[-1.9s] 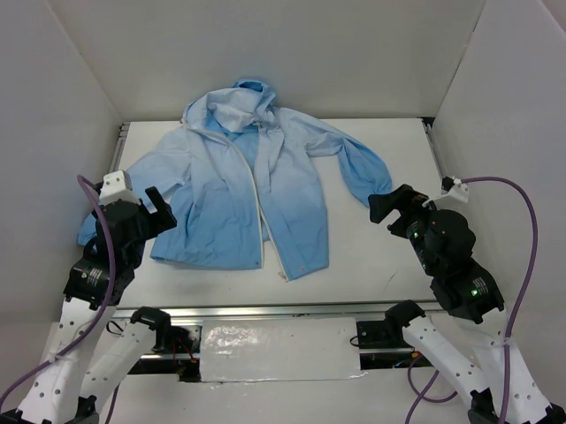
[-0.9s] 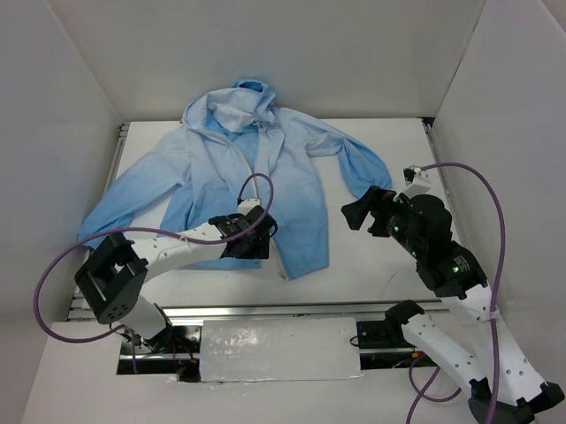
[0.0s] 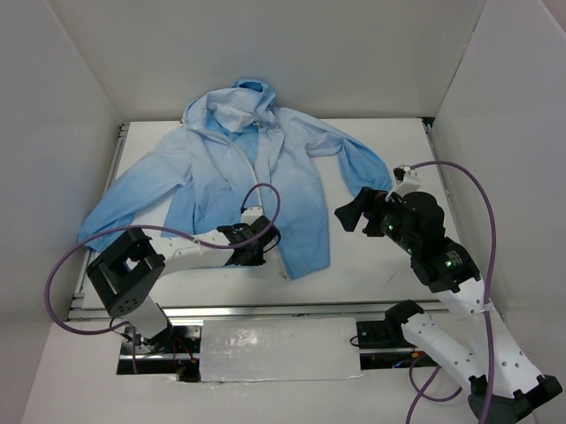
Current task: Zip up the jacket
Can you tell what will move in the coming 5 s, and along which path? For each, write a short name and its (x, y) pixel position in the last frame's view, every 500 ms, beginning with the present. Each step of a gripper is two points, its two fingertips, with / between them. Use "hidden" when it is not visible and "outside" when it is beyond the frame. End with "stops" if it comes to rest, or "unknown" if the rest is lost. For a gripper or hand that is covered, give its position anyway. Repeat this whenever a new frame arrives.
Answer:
robot's left gripper: (249, 258)/(256, 258) (256, 259)/(256, 259) (240, 256)/(253, 254) (233, 252)/(257, 248) (262, 258)/(278, 257) (273, 247)/(286, 247) (282, 250)/(282, 250) (279, 258)/(279, 258) (282, 257)/(282, 257) (282, 254)/(284, 256) (248, 228)/(262, 229)
robot's right gripper: (337, 210)/(363, 212) (316, 224)/(342, 224) (292, 264)/(316, 257) (300, 267)/(300, 267) (292, 246)/(294, 246) (292, 253)/(294, 253) (290, 253)/(293, 253) (285, 261)/(298, 256) (280, 270)/(285, 267) (282, 268)/(283, 268) (283, 264)/(283, 263)

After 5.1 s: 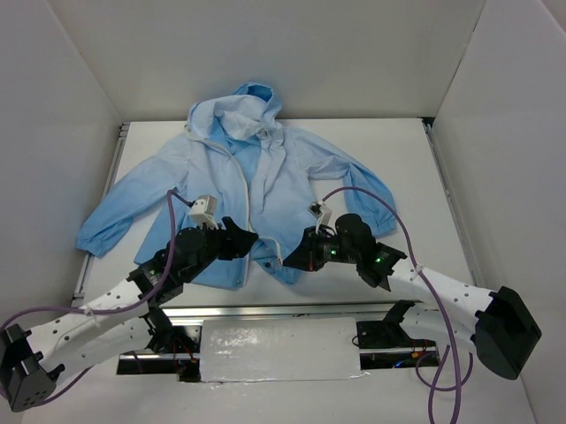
robot's left gripper: (241, 234)/(257, 234) (223, 281)/(242, 282) (222, 279)/(240, 280) (228, 276)/(244, 278) (234, 279)/(244, 280) (244, 274)/(246, 274) (252, 240)/(253, 240) (250, 234)/(251, 234) stops
robot's right gripper: (284, 261)/(285, 261) (289, 258)/(290, 258) (289, 260)/(290, 259) (289, 260)/(290, 259) (288, 261)/(289, 261) (287, 262)/(287, 262) (274, 254)/(275, 254) (274, 253)/(275, 253) (272, 247)/(273, 247) stops

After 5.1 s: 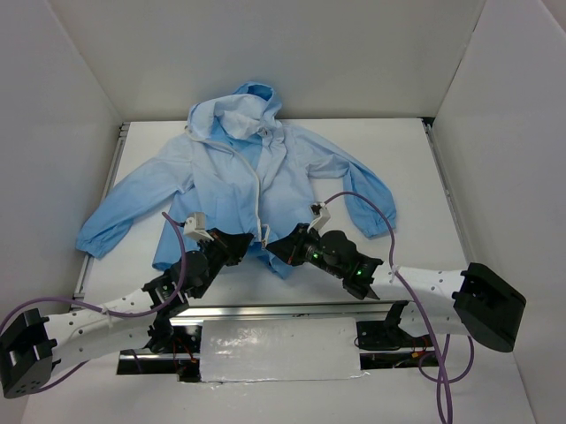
robot's left gripper: (249, 233)/(250, 233) (249, 232)/(250, 232) (250, 233)/(250, 232) (250, 233)/(251, 233) (250, 233)/(251, 233) (249, 233)/(250, 233) (254, 236)/(254, 236) (252, 240)/(252, 240) (258, 243)/(258, 243) (265, 248)/(266, 248) (267, 250)/(268, 250)

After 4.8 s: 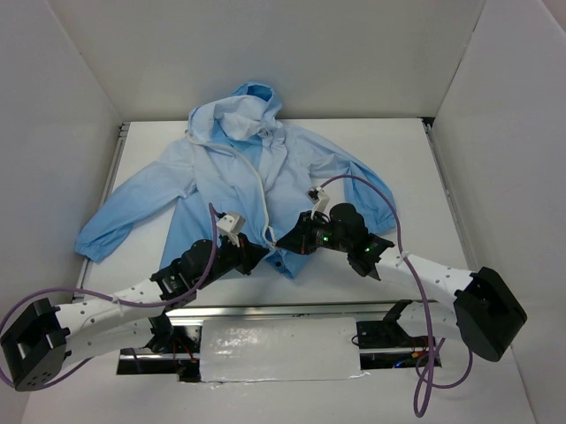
robot's left gripper: (266, 249)/(267, 249) (268, 253)/(268, 253) (271, 261)/(271, 261) (274, 264)/(275, 265) (277, 265)/(278, 265) stops
robot's right gripper: (278, 241)/(279, 241) (278, 242)/(282, 241) (278, 226)/(295, 222) (281, 255)/(296, 255) (276, 280)/(288, 284) (279, 274)/(287, 278) (283, 270)/(288, 274) (283, 268)/(288, 271) (283, 269)/(288, 273) (282, 267)/(286, 270) (283, 265)/(287, 268)

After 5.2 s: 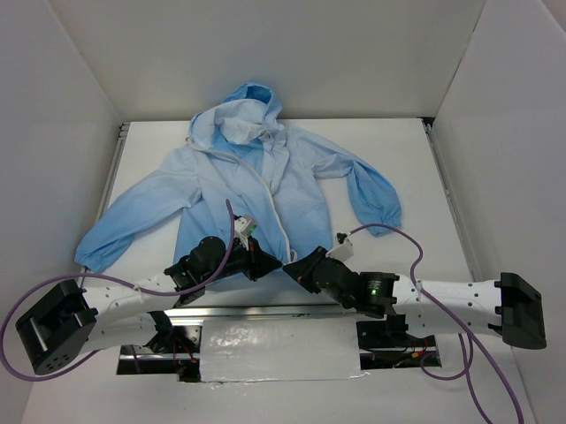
light blue hooded jacket: (244, 192) (244, 192) (245, 192) (246, 194) (247, 196) (247, 199) (257, 199) (293, 192) (315, 194) (316, 195) (310, 205)
robot's left gripper: (280, 261)/(280, 262) (280, 262)/(280, 262) (283, 263)/(283, 264) (285, 271)/(285, 272) (286, 273)/(286, 273) (276, 282)/(277, 282) (271, 295)/(272, 295) (274, 284)/(275, 285) (264, 287)/(264, 287) (262, 281)/(262, 281) (242, 287)/(267, 278)
robot's right gripper: (285, 267)/(288, 269) (288, 269)/(288, 269) (291, 262)/(291, 262) (292, 262)/(292, 262) (286, 244)/(286, 244) (274, 205)/(274, 205) (279, 141)/(279, 141) (334, 91)/(334, 91) (359, 86)/(359, 86) (362, 75)/(362, 75) (393, 31)/(395, 53)

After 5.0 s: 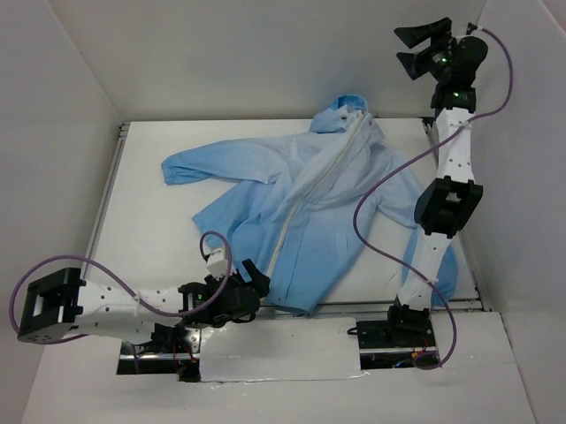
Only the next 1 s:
robot's left gripper: (242, 287)/(267, 278) (180, 217)/(207, 199) (118, 210)/(153, 194)
robot's right gripper: (393, 31)/(395, 53) (350, 103)/(373, 115) (403, 223)/(435, 224)

